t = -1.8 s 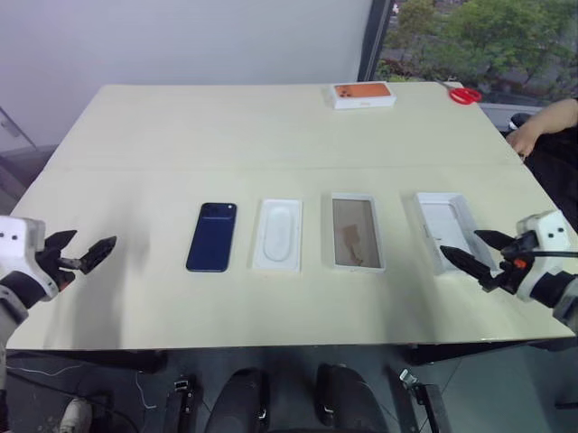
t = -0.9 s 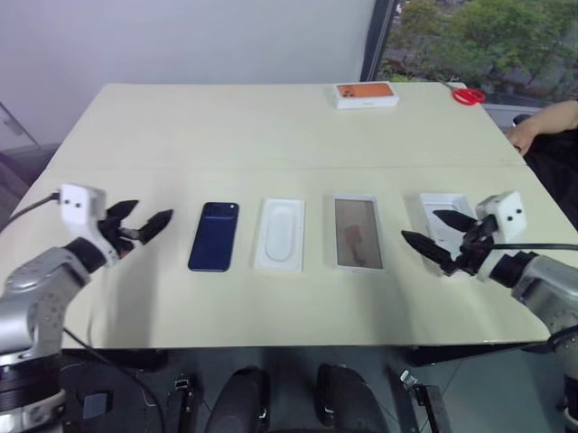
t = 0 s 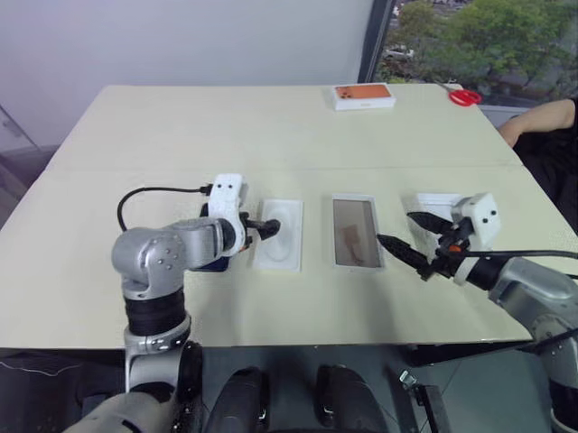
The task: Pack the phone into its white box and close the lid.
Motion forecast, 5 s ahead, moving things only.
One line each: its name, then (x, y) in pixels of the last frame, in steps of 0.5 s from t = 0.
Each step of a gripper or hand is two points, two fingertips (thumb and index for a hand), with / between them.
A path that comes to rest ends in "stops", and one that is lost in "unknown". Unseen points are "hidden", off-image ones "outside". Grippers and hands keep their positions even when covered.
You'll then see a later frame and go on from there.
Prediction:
white insert tray: (279, 235) (279, 235) (286, 235) (295, 222) (328, 219) (353, 223) (361, 229) (363, 233) (361, 232) (360, 231) (361, 226)
left gripper: (270, 232)/(280, 225) (273, 236)/(286, 229) (275, 240)/(283, 239) (279, 226)/(282, 226) (312, 217)/(314, 214) (339, 219)/(341, 214) (346, 222)/(357, 216) (335, 226)/(355, 226) (302, 230)/(318, 246) (269, 235)/(280, 266) (273, 237)/(285, 268)
right gripper: (377, 235)/(406, 214) (377, 259)/(405, 232) (373, 272)/(398, 242) (372, 272)/(396, 240) (380, 266)/(405, 235) (384, 263)/(411, 232) (384, 261)/(412, 230) (380, 252)/(404, 227) (367, 236)/(381, 223) (355, 220)/(358, 218) (354, 211)/(356, 210)
human hand: (500, 136)/(508, 148) (500, 134)/(506, 145) (495, 127)/(500, 138) (498, 128)/(504, 139) (505, 133)/(512, 144) (505, 133)/(511, 144) (505, 133)/(511, 144) (504, 133)/(511, 143) (501, 130)/(507, 141) (498, 128)/(503, 139) (491, 124)/(497, 135)

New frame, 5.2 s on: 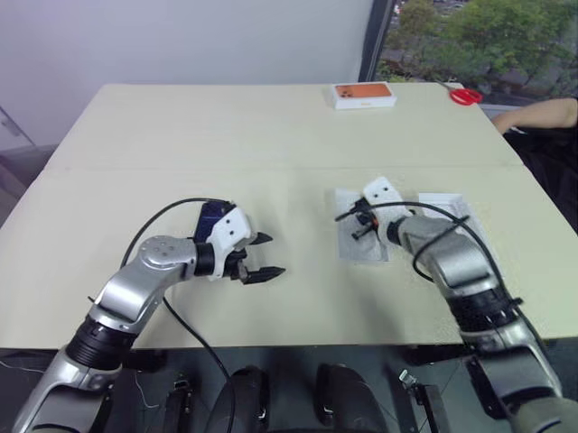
dark blue phone: (213, 236) (206, 238) (213, 235) (220, 231) (223, 228) (222, 229) (232, 226) (279, 217) (325, 209) (349, 211) (358, 219)
left gripper: (274, 238)/(286, 270) (215, 208)/(235, 223) (215, 223)/(234, 229) (215, 238)/(234, 236) (217, 246)/(238, 240) (213, 245)/(229, 238) (223, 242)/(231, 236) (270, 233)/(276, 228) (316, 224)/(322, 219) (342, 223)/(351, 217) (353, 228)/(373, 221)
right gripper: (352, 213)/(355, 211) (322, 222)/(324, 220) (292, 231)/(293, 229) (261, 240)/(262, 238) (241, 245)/(243, 244) (241, 246)/(242, 244) (254, 246)/(256, 244) (321, 238)/(323, 237) (389, 231)/(390, 229) (423, 230)/(425, 228) (425, 231)/(427, 229)

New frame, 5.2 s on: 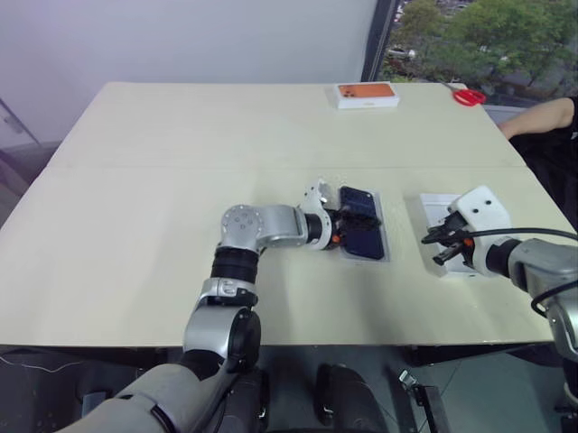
white insert tray: (364, 226) (364, 226) (364, 226) (362, 227) (359, 229) (353, 247) (350, 253) (349, 253) stops
dark blue phone: (361, 223) (363, 225) (363, 226) (362, 227) (359, 229) (353, 246) (350, 253) (349, 253) stops
white box base with brown interior: (364, 227) (364, 227) (364, 227) (362, 228) (359, 231) (353, 248) (350, 255) (349, 255) stops
white box lid with blue phone picture: (455, 234) (455, 234) (455, 234) (455, 234) (455, 234) (455, 234) (455, 234) (456, 234) (457, 234) (438, 217) (365, 202)
left gripper: (358, 230)/(381, 222) (345, 233)/(363, 228) (329, 236)/(336, 233) (324, 246)/(326, 244) (339, 264)/(340, 262) (335, 283)/(336, 281) (329, 285)/(330, 283) (317, 274)/(318, 272) (302, 262)/(303, 260) (284, 246)/(284, 244) (263, 229)/(263, 226)
right gripper: (426, 231)/(428, 229) (417, 233)/(419, 231) (406, 236)/(408, 234) (395, 239)/(397, 237) (384, 243)/(386, 241) (382, 266)/(384, 264) (382, 276)/(384, 274) (393, 268)/(398, 266) (411, 252)/(420, 252) (408, 226)/(420, 227) (349, 208)/(360, 211)

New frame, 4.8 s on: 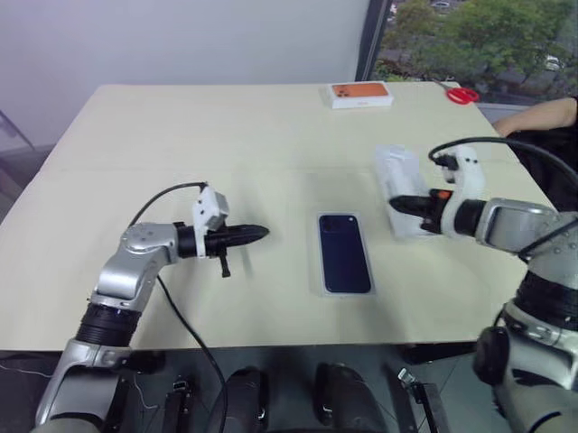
white box lid with blue phone picture: (408, 191) (301, 217) (307, 239) (321, 251) (325, 260) (330, 260) (333, 259) (342, 253) (348, 250) stops
left gripper: (269, 233)/(269, 230) (253, 223)/(253, 221) (276, 227)/(276, 225) (299, 228)/(299, 226) (281, 223)/(281, 221) (276, 264)/(276, 262) (301, 260)/(301, 258) (309, 248)/(309, 246) (315, 241)/(315, 239) (318, 236)/(318, 234) (319, 234)/(319, 232)
right gripper: (389, 201)/(400, 203) (288, 218)/(301, 223) (313, 225)/(331, 229) (349, 221)/(375, 223) (378, 222)/(406, 216) (382, 237)/(396, 223) (363, 243)/(366, 240) (367, 242)/(370, 240) stops
human hand: (494, 127)/(500, 138) (487, 124)/(493, 135) (487, 122)/(495, 133) (491, 124)/(501, 133) (494, 126)/(506, 133) (502, 132)/(509, 143) (498, 128)/(503, 138) (477, 106)/(474, 106) (466, 92)/(457, 85) (485, 111)/(478, 103) (517, 99)/(511, 88)

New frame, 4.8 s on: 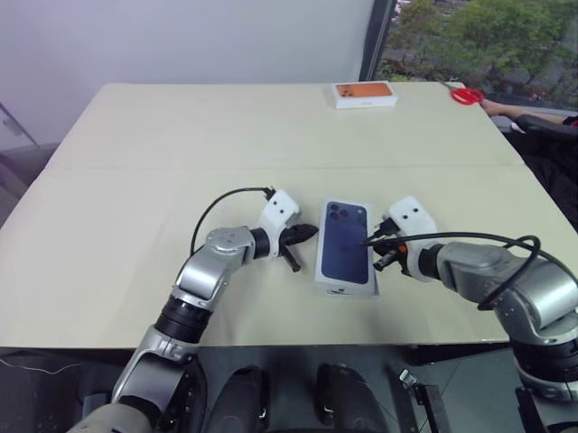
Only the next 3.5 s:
left gripper: (319, 230)/(319, 228) (320, 240)/(320, 238) (320, 240)/(320, 239) (320, 240)/(320, 238) (333, 216)/(333, 214) (342, 217)/(342, 216) (310, 202)/(310, 200) (245, 182)/(245, 180)
right gripper: (368, 240)/(371, 238) (373, 240)/(375, 238) (372, 240)/(374, 238) (371, 241)/(373, 239) (364, 266)/(366, 264) (365, 280)/(367, 278) (383, 257)/(386, 255) (400, 228)/(403, 226)
human hand: (487, 113)/(480, 104) (562, 79)/(559, 63) outside outside outside outside outside outside

